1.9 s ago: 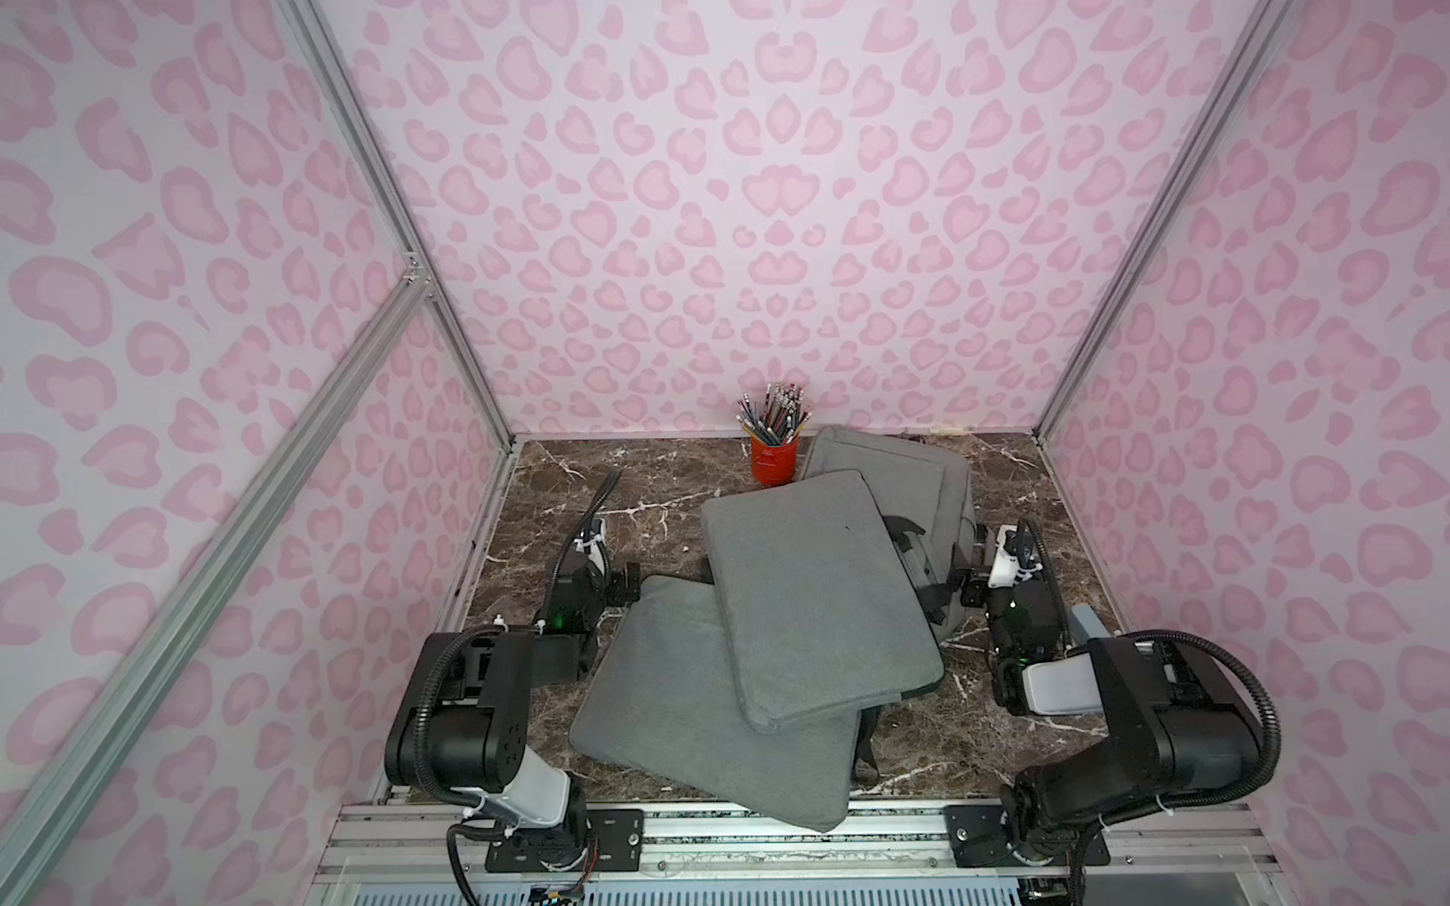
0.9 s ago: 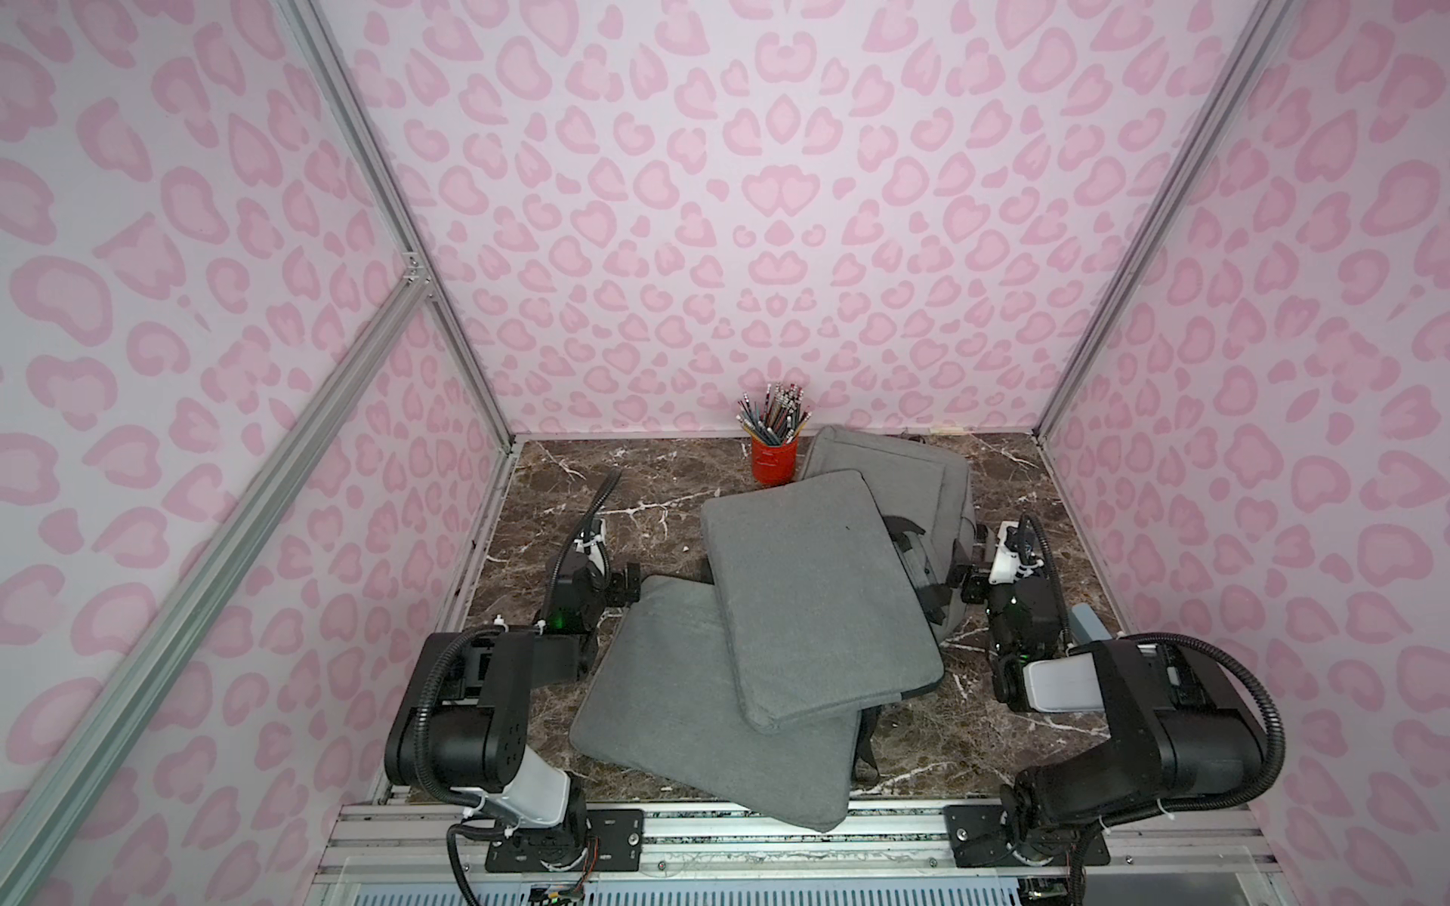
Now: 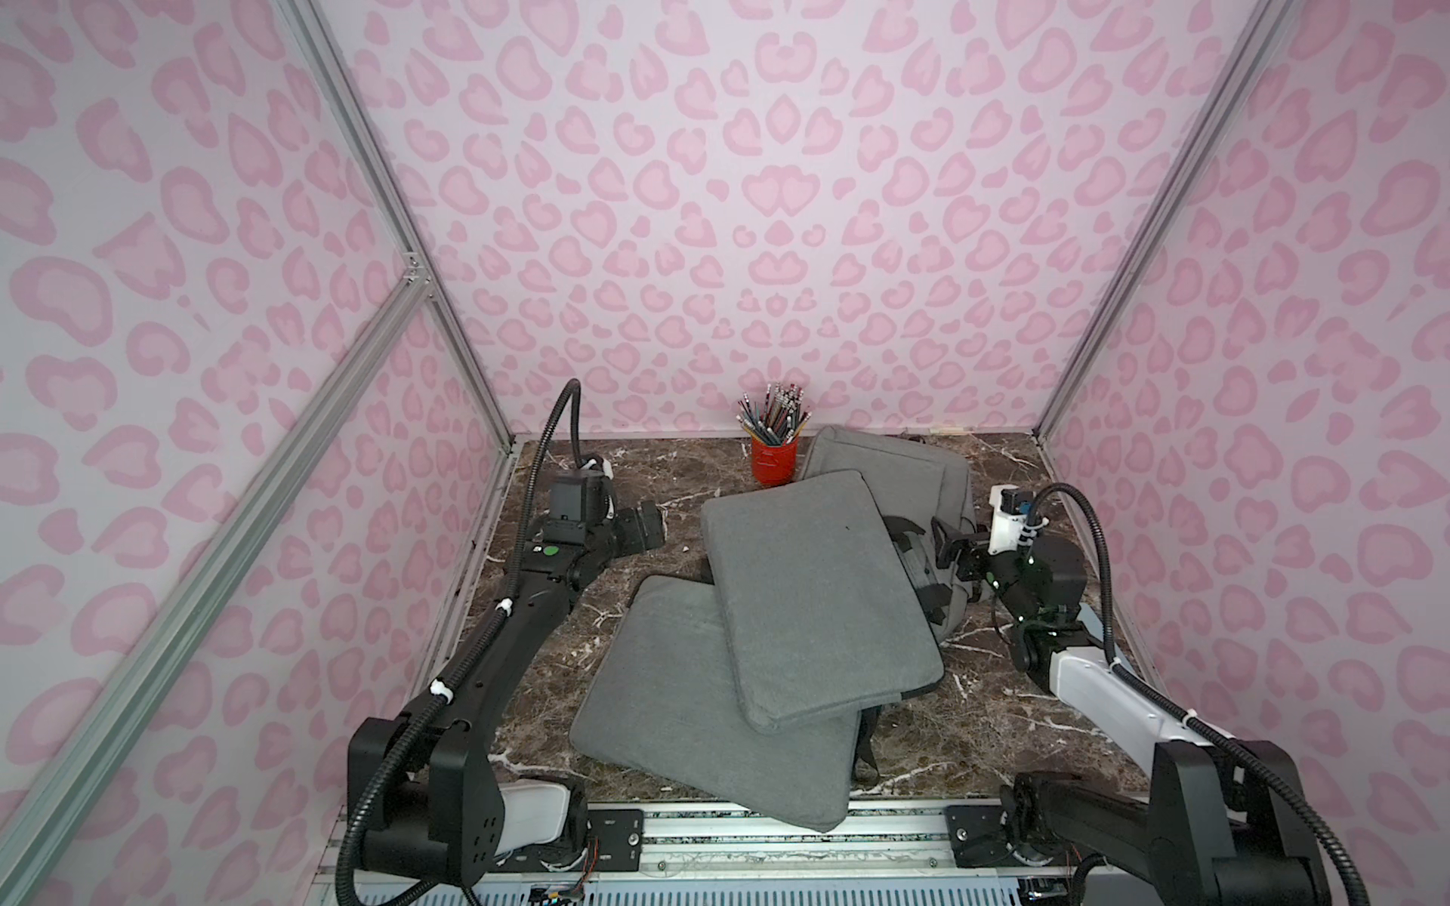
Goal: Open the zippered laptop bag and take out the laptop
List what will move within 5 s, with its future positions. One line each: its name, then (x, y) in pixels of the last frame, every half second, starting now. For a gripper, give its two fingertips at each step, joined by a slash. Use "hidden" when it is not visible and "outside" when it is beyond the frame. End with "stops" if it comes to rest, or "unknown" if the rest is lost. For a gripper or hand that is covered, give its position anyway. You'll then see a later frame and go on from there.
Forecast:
grey zippered laptop bag: (816, 596) (816, 596) (818, 598) (818, 595) (819, 593) (819, 593) (814, 584) (808, 570) (782, 556) (720, 574) (707, 589)
robot's left gripper: (607, 529)/(661, 517) (689, 613)/(738, 598) (735, 629)/(764, 622) (748, 619)/(749, 619) (742, 613)/(746, 613) (741, 606)/(744, 606) (741, 606)/(744, 606) (742, 601)/(745, 601) (704, 559)/(707, 559) (641, 571)/(644, 571) (627, 585)/(633, 585)
robot's right gripper: (935, 519)/(989, 515) (892, 560)/(931, 552) (878, 578)/(907, 571) (887, 567)/(890, 566) (890, 591)/(904, 586) (908, 611)/(940, 610) (891, 641)/(917, 645) (891, 633)/(894, 633) (855, 603)/(857, 603) (777, 620)/(779, 620) (748, 639)/(759, 639)

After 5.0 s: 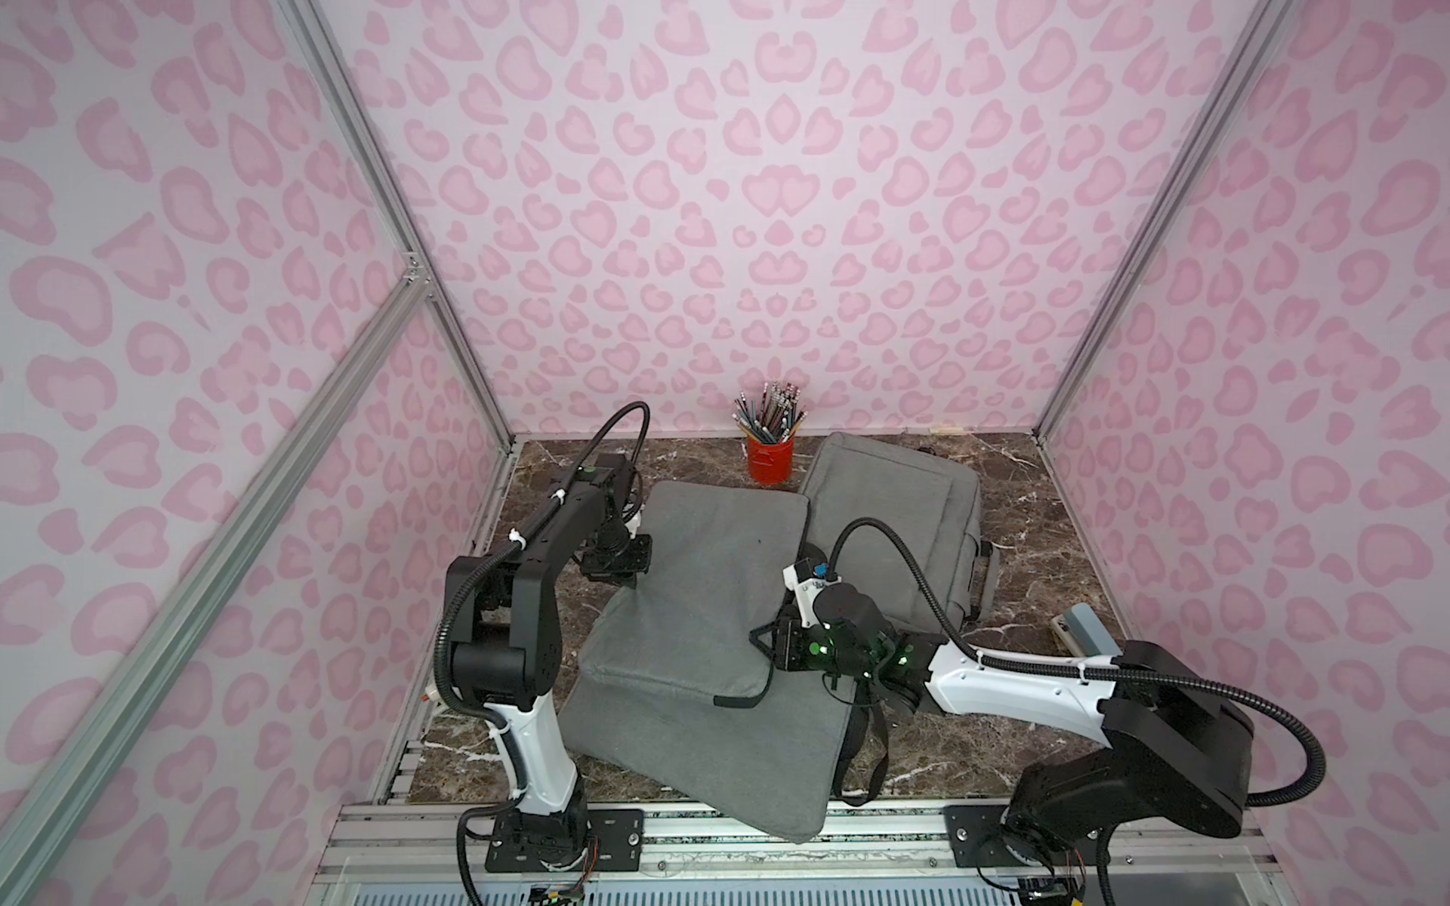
grey zippered laptop bag: (707, 589) (708, 590) (709, 591) (709, 591) (709, 590) (709, 590) (707, 587) (683, 570) (652, 550) (639, 539) (641, 544)
robot's left gripper: (628, 585)/(633, 585) (605, 563)/(630, 563) (610, 606)/(649, 592) (604, 673)/(643, 640) (614, 692)/(647, 654) (625, 659)/(629, 655) (603, 620)/(606, 618) (584, 555)/(587, 553) (568, 528)/(571, 527) (559, 520)/(568, 517) (553, 519)/(581, 510)
robot's right gripper: (750, 637)/(758, 638) (780, 611)/(802, 611) (800, 537)/(828, 543) (779, 521)/(804, 528) (773, 526)/(790, 531) (782, 528)/(783, 529) (790, 537)/(792, 537) (762, 578)/(764, 579) (718, 569)/(719, 570) (693, 563)/(698, 566) (683, 572)/(705, 581)

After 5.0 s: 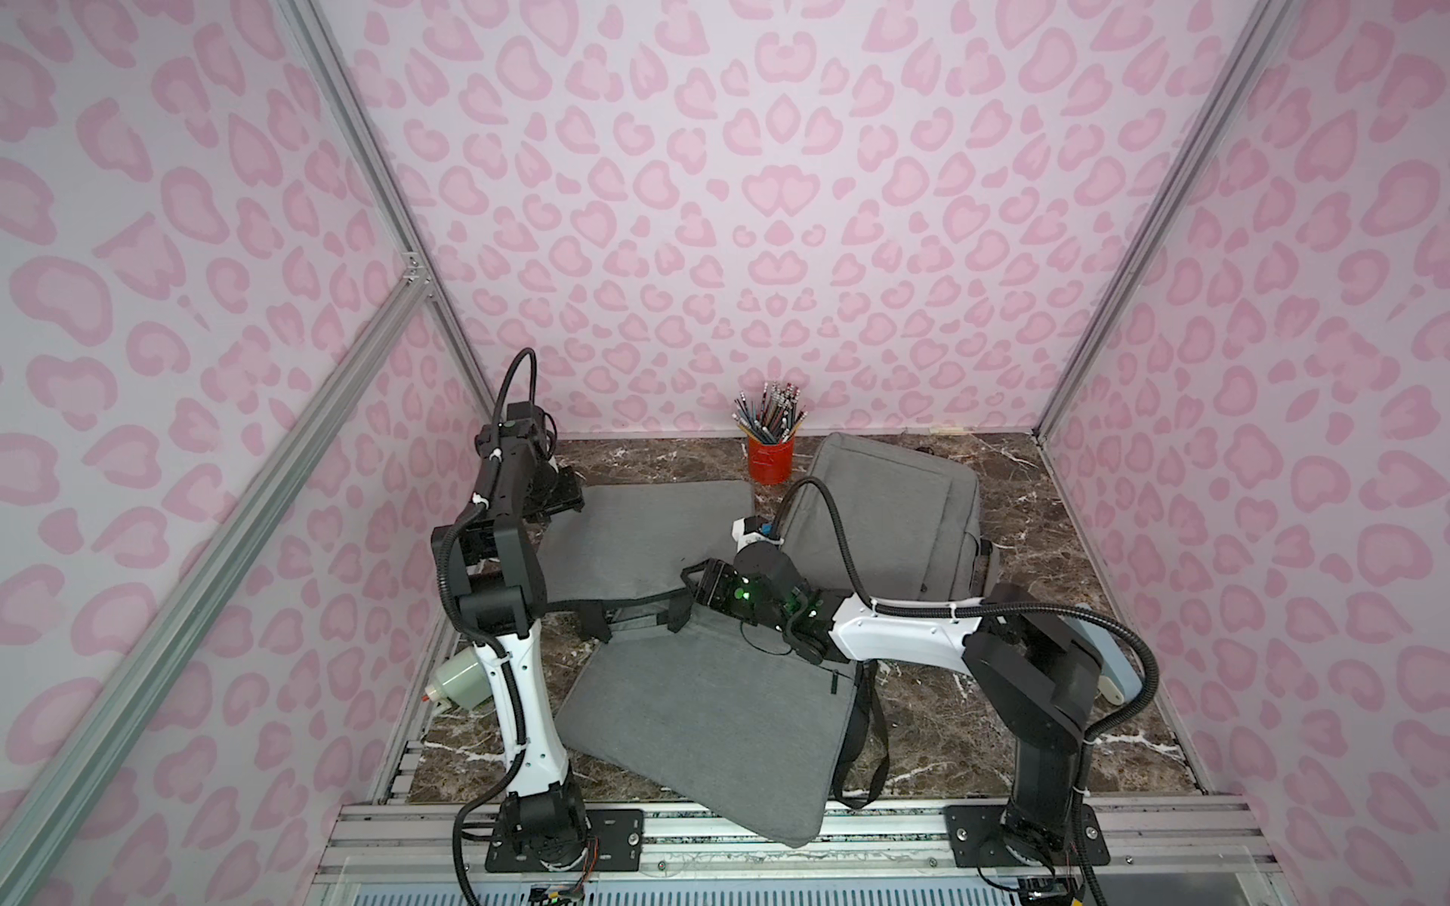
robot's left gripper: (553, 519)/(581, 510) (541, 496)/(579, 484) (614, 517)/(656, 516) (700, 563)/(731, 592) (714, 582)/(730, 614) (710, 586)/(721, 607) (711, 582)/(711, 583) (697, 575)/(698, 577) (690, 573)/(692, 575) stops
robot's right gripper: (683, 572)/(705, 581) (718, 564)/(749, 569) (773, 559)/(808, 545) (818, 556)/(848, 533) (823, 571)/(851, 543) (812, 574)/(837, 547) (800, 580)/(822, 554) (774, 565)/(788, 542) (751, 586)/(755, 566) (732, 586)/(733, 566) (733, 588)/(732, 569)

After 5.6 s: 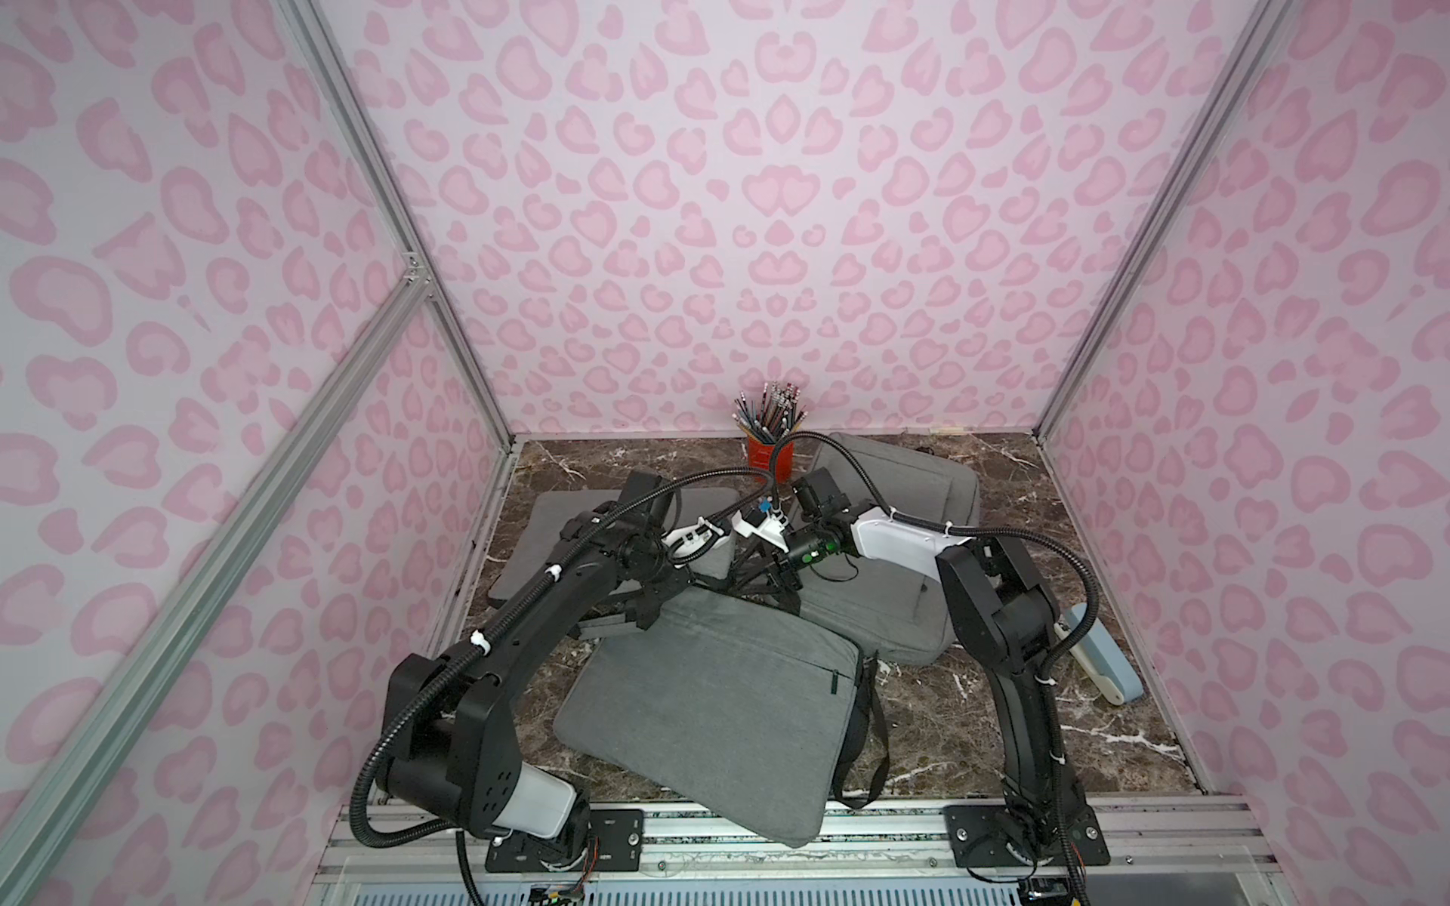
robot's right gripper: (733, 591)/(730, 576) (731, 593)/(728, 580) (736, 585)/(734, 579) (737, 586)/(737, 585) (733, 595)/(732, 594) (730, 609)/(730, 608) (721, 610)/(722, 609) (730, 601)/(736, 595) (746, 580)/(758, 580) (730, 579)/(743, 594) (732, 581)/(732, 582)

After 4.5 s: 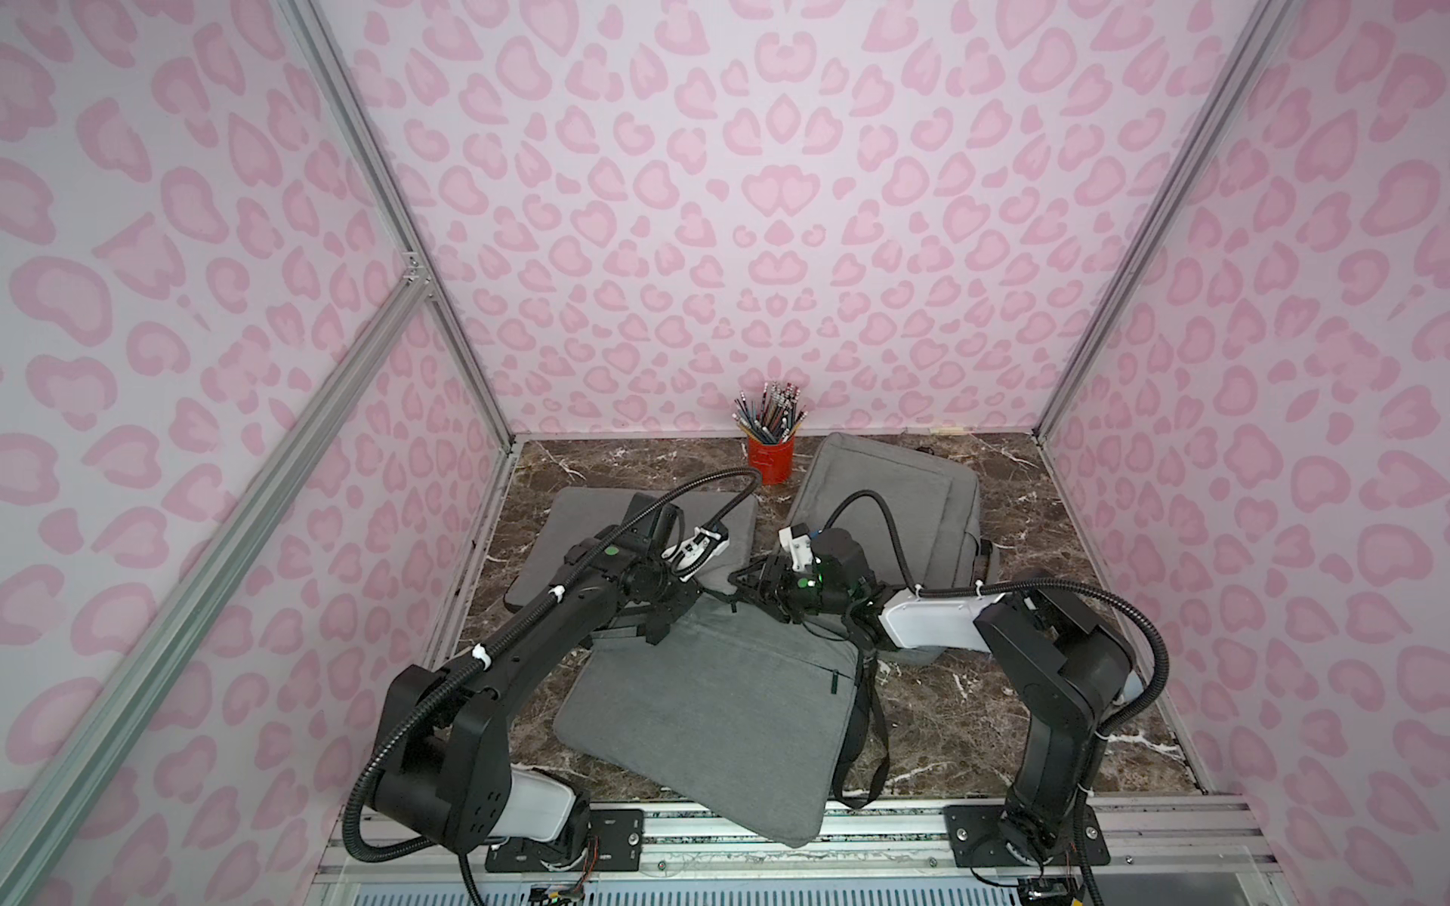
grey zippered laptop bag: (632, 553) (632, 553) (631, 553) (630, 553) (630, 553) (630, 553) (631, 553) (637, 553) (643, 553) (650, 550) (662, 547)
robot's left gripper: (690, 587)/(693, 590) (685, 584)/(697, 598) (683, 602)/(710, 616) (715, 626)/(747, 636) (728, 612)/(753, 617) (738, 609)/(750, 611) (747, 611)/(749, 611) (747, 619)/(749, 619) (743, 620)/(744, 620) (730, 625)/(731, 626) (700, 626)/(701, 626)
robot's right gripper: (730, 579)/(743, 594) (732, 581)/(732, 582) (733, 579)/(733, 580) (727, 577)/(728, 577) (726, 579)/(727, 580) (729, 578)/(729, 579) (730, 577)/(731, 577) (741, 572)/(741, 573) (749, 576)/(749, 577) (756, 578)/(757, 579) (765, 573)/(765, 574)

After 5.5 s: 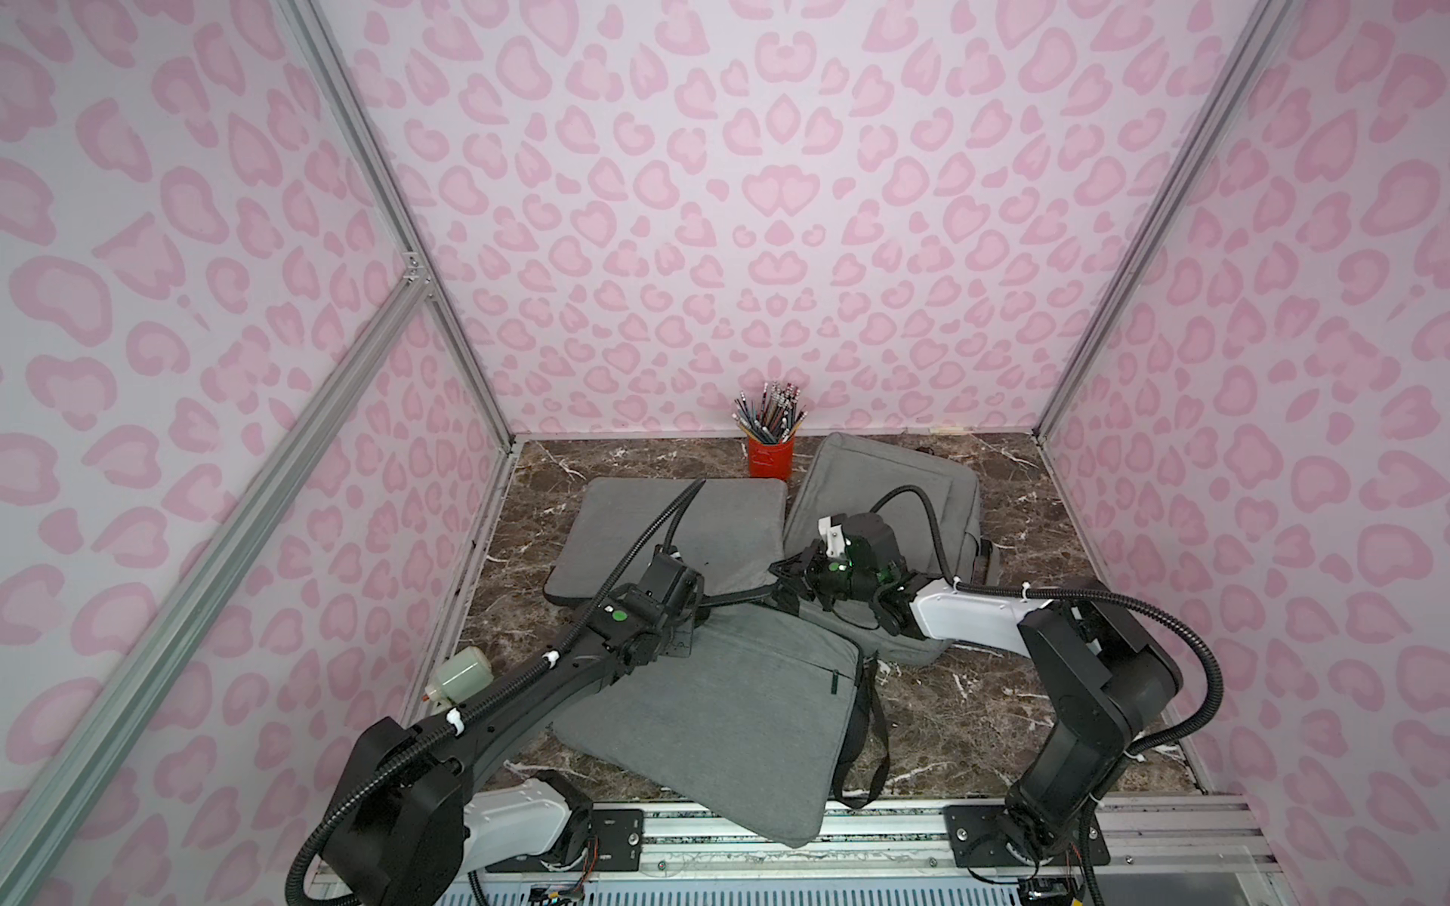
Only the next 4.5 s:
robot's left gripper: (665, 624)/(666, 625) (621, 612)/(622, 612) (561, 597)/(563, 596) (537, 584)/(538, 584) (538, 583)/(539, 583) (536, 553)/(570, 550) (596, 554)/(640, 573) (646, 562)/(672, 599) (651, 565)/(667, 594) (658, 571)/(659, 572)

